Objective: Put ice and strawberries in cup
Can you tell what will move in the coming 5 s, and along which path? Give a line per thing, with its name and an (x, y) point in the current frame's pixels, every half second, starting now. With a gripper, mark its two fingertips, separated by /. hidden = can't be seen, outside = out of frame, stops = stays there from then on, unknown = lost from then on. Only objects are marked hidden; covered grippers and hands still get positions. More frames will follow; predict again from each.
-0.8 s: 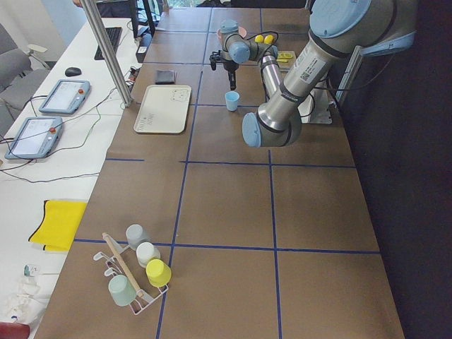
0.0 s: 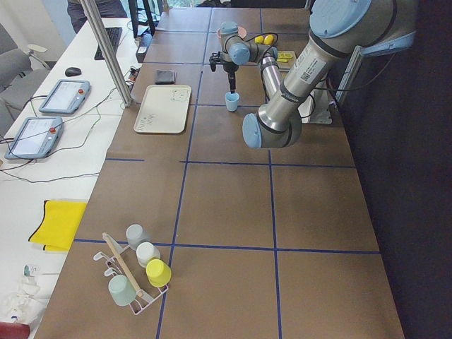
robot's left gripper: (233, 94)/(232, 83) (221, 109)/(223, 97) (205, 125)/(210, 112) (190, 147)/(198, 133) (184, 180)/(193, 162) (193, 214)/(201, 192) (207, 228)/(212, 205) (213, 230)/(216, 206) (215, 227)/(217, 202) stops

